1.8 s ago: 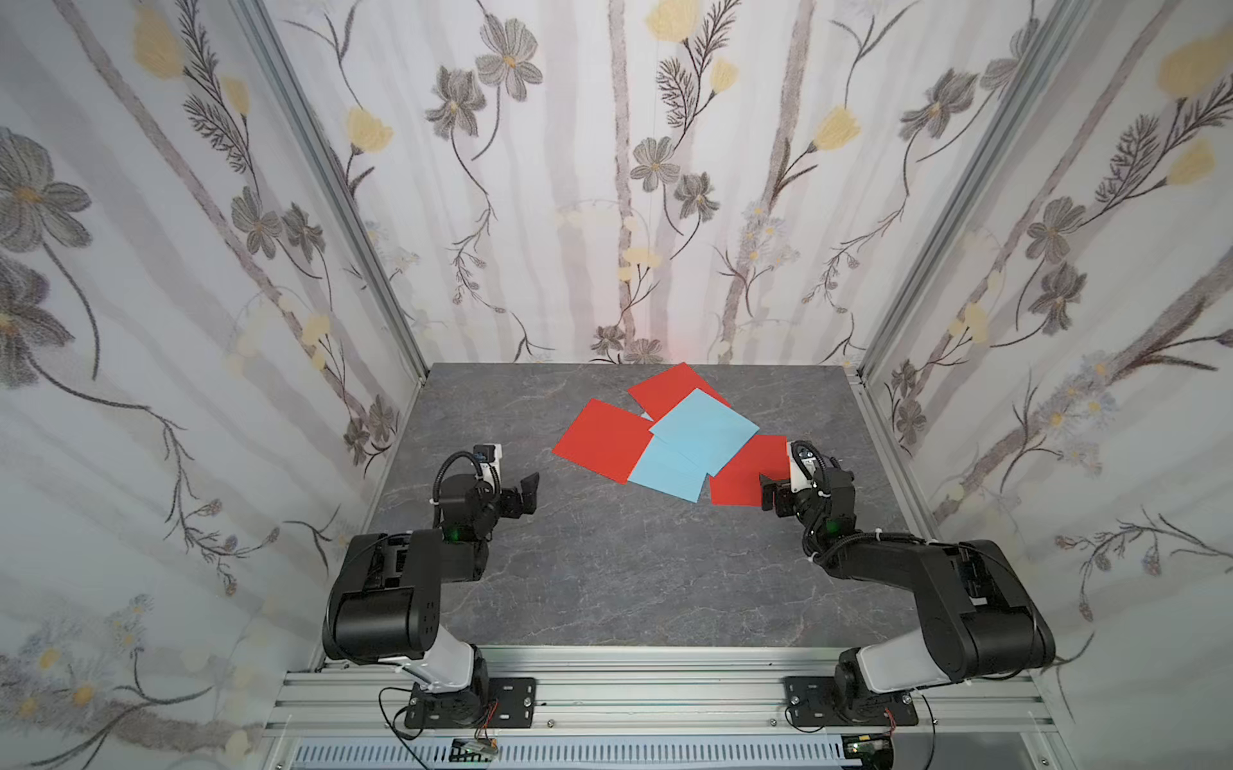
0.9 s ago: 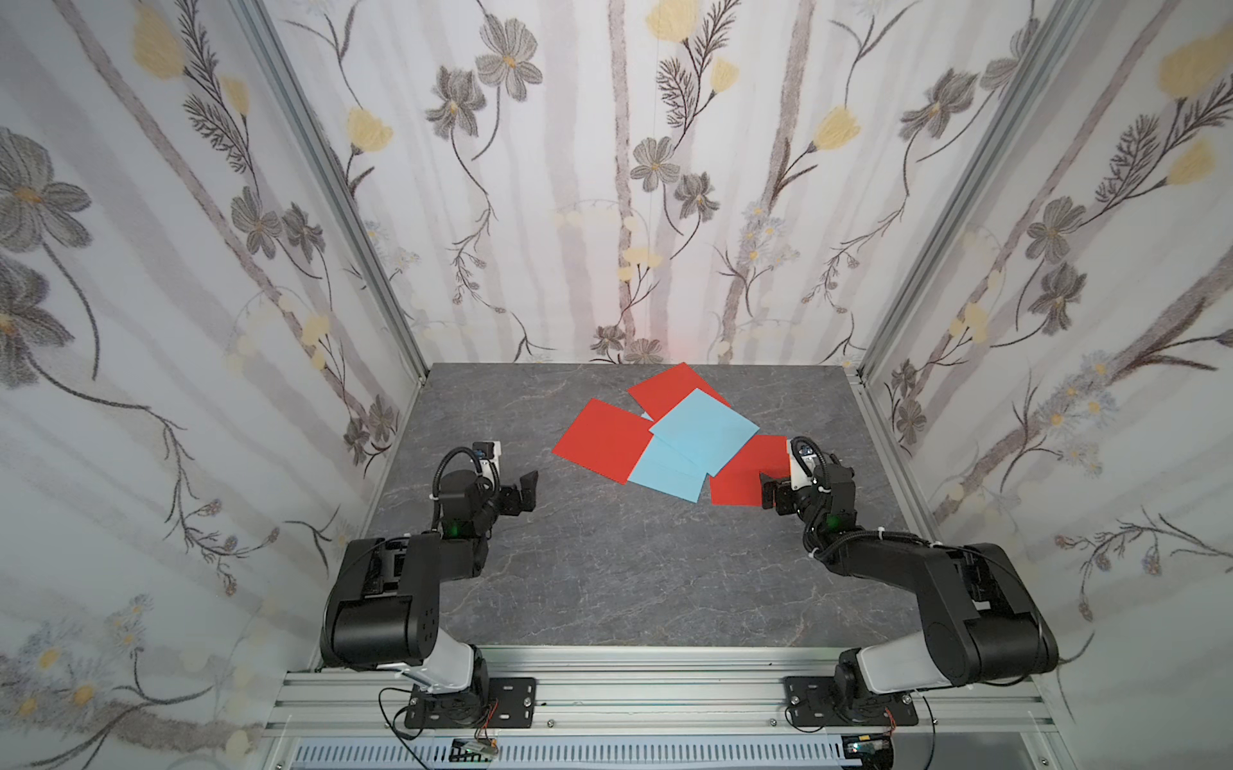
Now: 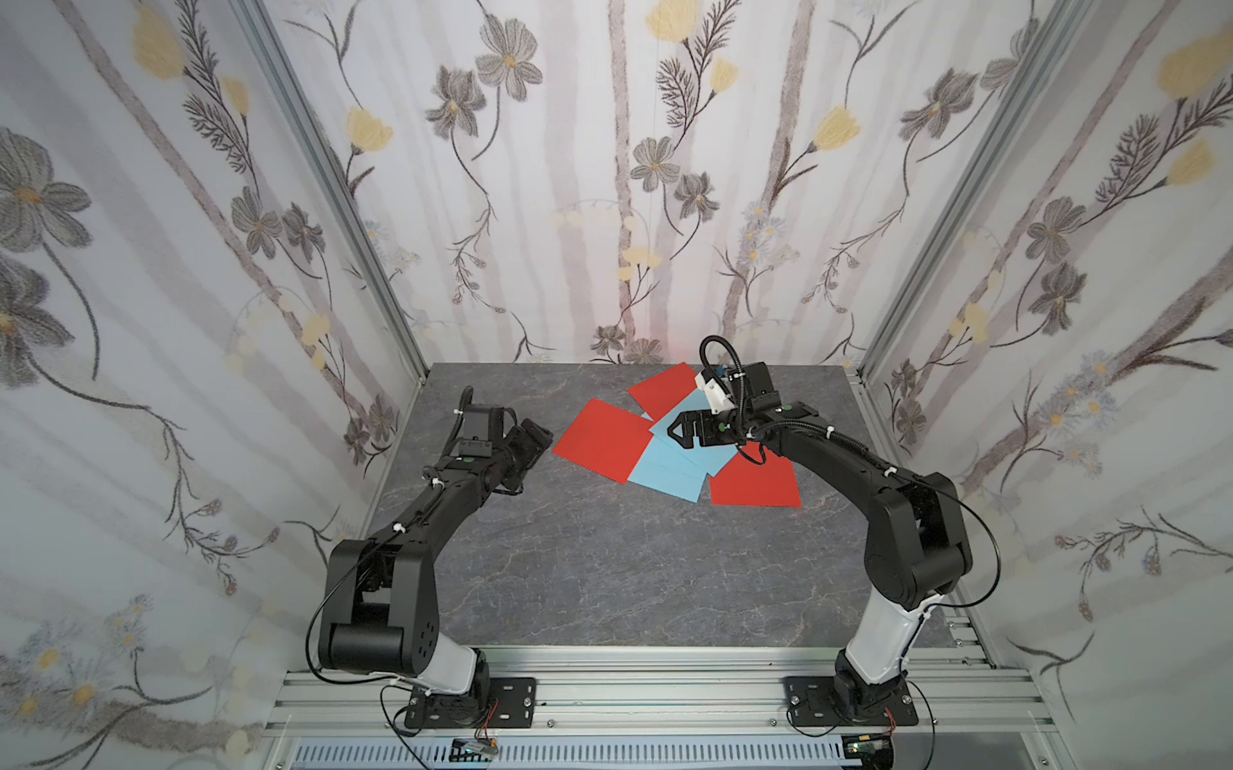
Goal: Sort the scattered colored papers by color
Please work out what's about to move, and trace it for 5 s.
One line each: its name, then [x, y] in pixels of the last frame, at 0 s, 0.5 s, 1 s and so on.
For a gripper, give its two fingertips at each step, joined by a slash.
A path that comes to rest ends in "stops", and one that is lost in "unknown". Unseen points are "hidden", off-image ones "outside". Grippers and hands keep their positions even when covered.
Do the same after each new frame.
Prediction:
red paper 1: [607, 439] [607, 439] [607, 439] [607, 439] [607, 439] [607, 439] [607, 439] [608, 439] [609, 436] [597, 475] [586, 526]
robot's left gripper: [529, 466]/[552, 435] [544, 460]/[567, 430] [545, 466]/[567, 435] [547, 456]/[567, 426] [550, 456]/[571, 428] [562, 453]/[578, 424] [584, 461]/[592, 430] [590, 448]/[590, 448] [591, 437]/[591, 437] [583, 447]/[583, 446] [570, 513]/[571, 512]
robot's right gripper: [671, 430]/[707, 427] [606, 433]/[633, 433] [600, 450]/[629, 452] [600, 454]/[631, 456] [601, 455]/[631, 457] [601, 454]/[632, 456] [600, 455]/[632, 457] [601, 456]/[633, 457] [610, 437]/[644, 433] [644, 458]/[682, 450] [647, 463]/[684, 454]

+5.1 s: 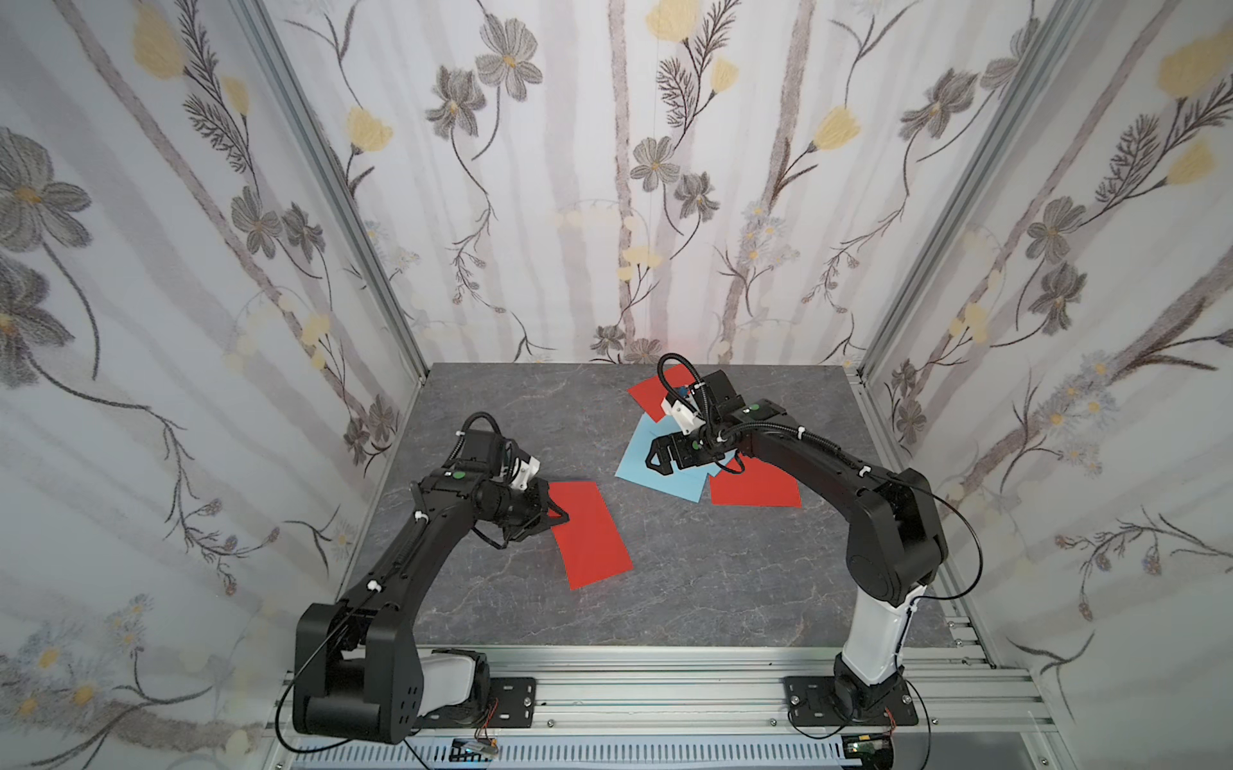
red paper 1: [586, 533] [577, 551] [573, 555] [568, 545] stops
robot's left gripper: [569, 519]/[570, 518] [548, 538]/[550, 538] [544, 540]/[546, 540] [540, 535]/[541, 535] [540, 531]/[542, 531] [541, 530]/[542, 530] [541, 528]/[543, 528] [500, 497]/[535, 505] [525, 491]/[559, 483] [621, 481]/[641, 468] [676, 491]/[697, 480]
robot's right gripper: [648, 464]/[685, 455] [654, 472]/[691, 463] [658, 476]/[695, 468] [655, 474]/[691, 468] [603, 492]/[625, 494] [585, 530]/[605, 536] [584, 544]/[606, 546] [585, 546]/[606, 546] [601, 510]/[625, 510] [688, 482]/[726, 474] [736, 482]/[776, 474]

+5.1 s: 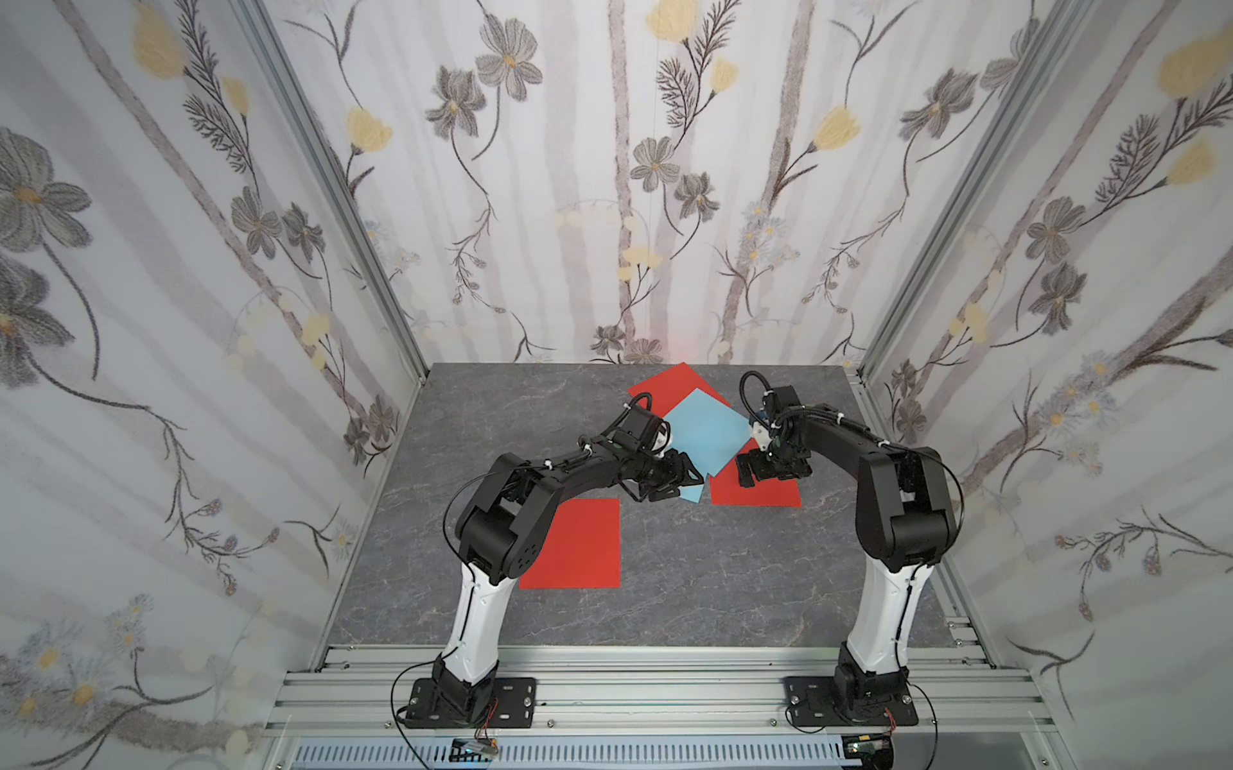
robot's left gripper: [682, 492]/[703, 480] [702, 488]/[724, 478] [708, 498]/[731, 489] [726, 496]/[747, 484] [721, 495]/[732, 479] [737, 474]/[746, 458] [715, 493]/[731, 479] [727, 492]/[727, 491] [725, 488]/[726, 487] [730, 464]/[731, 463] [740, 447]/[740, 446]
robot's right gripper: [741, 483]/[782, 475] [743, 478]/[782, 482] [743, 477]/[782, 483] [743, 477]/[781, 483] [743, 477]/[781, 484] [743, 477]/[782, 484] [742, 477]/[781, 484] [742, 477]/[781, 483] [743, 473]/[781, 479] [738, 444]/[776, 450] [743, 427]/[781, 433]

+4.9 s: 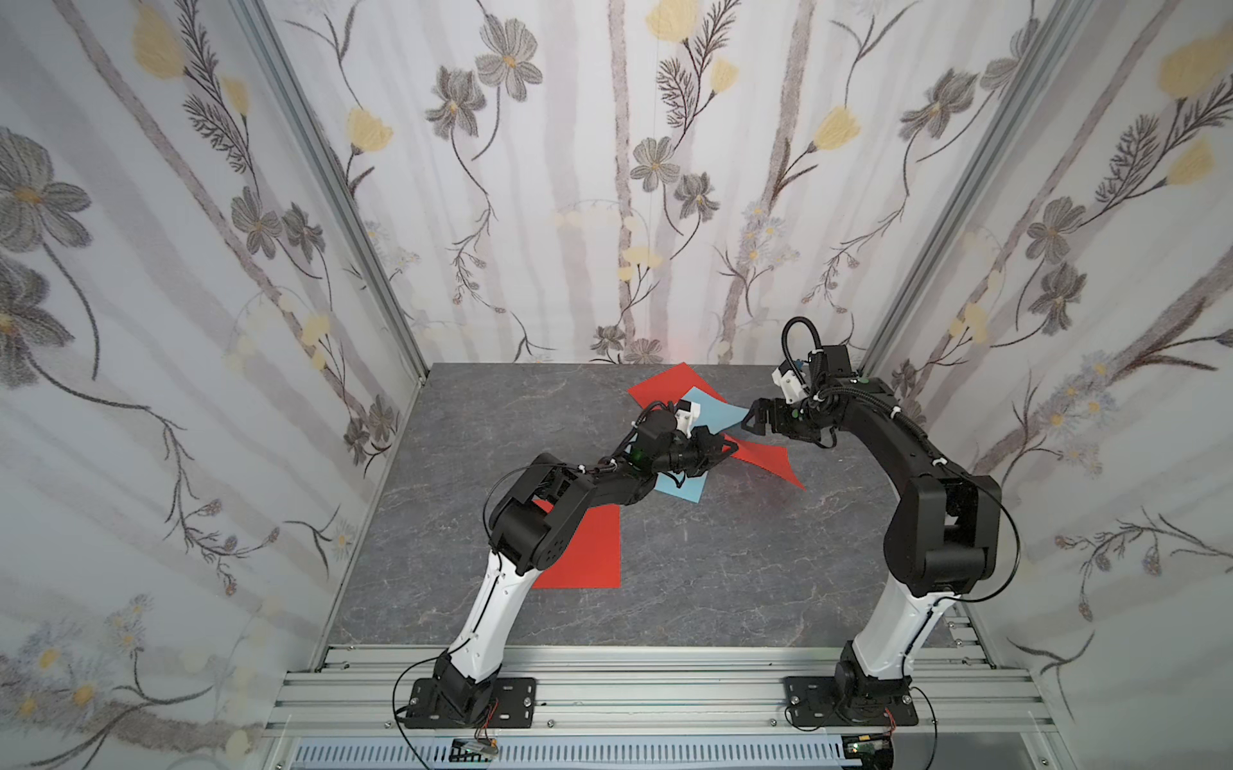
red paper 2: [757, 452] [725, 489] [668, 550] [611, 549] [585, 546] [579, 543] stops
robot's left gripper: [737, 446]/[737, 446] [727, 454]/[728, 454] [636, 535]/[637, 535] [575, 549]/[576, 548] [546, 560]/[547, 559] [538, 549]/[539, 548] [530, 539]/[531, 538] [529, 539]/[530, 538] [529, 542]/[530, 541] [531, 539]/[531, 538] [504, 555]/[547, 521]
robot's right gripper: [743, 425]/[781, 431] [743, 438]/[781, 445] [731, 442]/[767, 450] [692, 462]/[727, 466] [659, 473]/[693, 474] [629, 487]/[662, 485] [601, 508]/[633, 505] [595, 511]/[626, 508] [575, 520]/[606, 519] stops

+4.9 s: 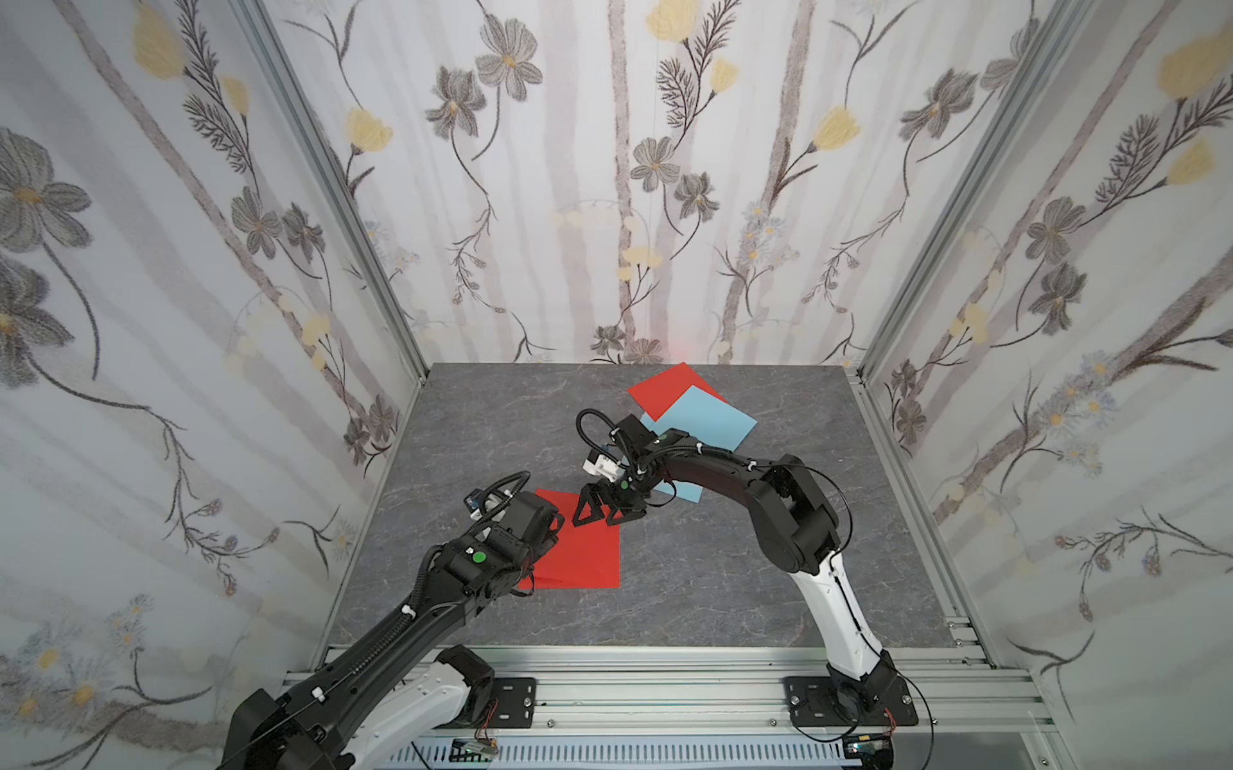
robot's left gripper: [515, 552]/[542, 529] [512, 499]/[561, 475] [554, 424]/[596, 404] [616, 381]/[637, 363] [621, 400]/[642, 378] [643, 404]/[665, 382] [658, 403]/[677, 380] [664, 399]/[668, 393] [666, 403]/[667, 402] [664, 398]/[665, 397] [666, 389]/[667, 388]
robot's right gripper: [575, 524]/[606, 523] [575, 498]/[607, 497] [639, 426]/[676, 423] [669, 377]/[699, 386] [666, 385]/[696, 396] [669, 395]/[700, 407] stops

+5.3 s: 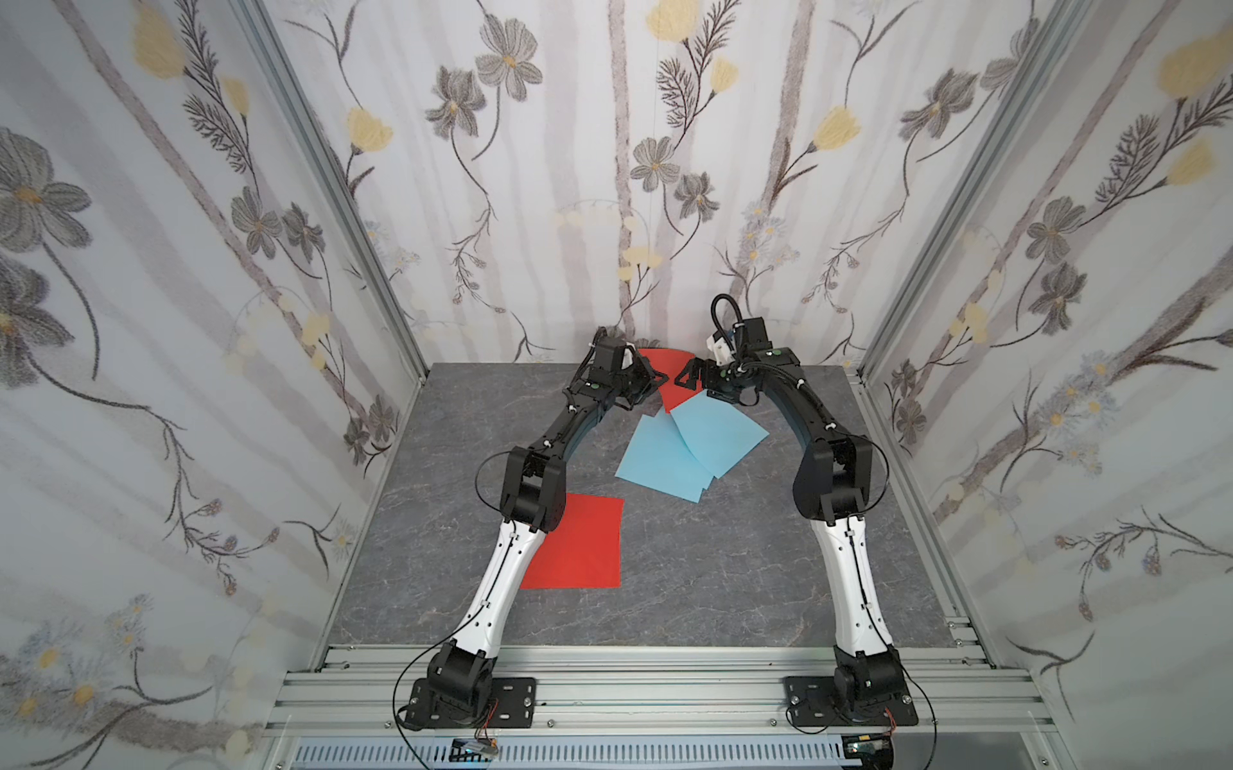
red paper 3: [672, 377] [655, 370] [613, 456] [593, 512] [585, 530] [591, 532] [590, 531] [583, 538] stops
robot's left gripper: [666, 376]/[667, 375] [651, 363]/[651, 362] [597, 443]/[598, 442] [583, 501]/[584, 500] [583, 509]/[584, 509] [587, 516]/[588, 515] [578, 516]/[580, 516] [562, 527]/[563, 526] [556, 522]/[558, 521] stops
robot's right gripper: [677, 380]/[707, 392] [681, 375]/[712, 386] [685, 380]/[717, 392] [674, 393]/[706, 403] [673, 396]/[705, 406] [669, 399]/[701, 409] [664, 397]/[697, 408] [663, 400]/[694, 410] [638, 425]/[669, 435] [604, 469]/[631, 484] [584, 486]/[611, 501]

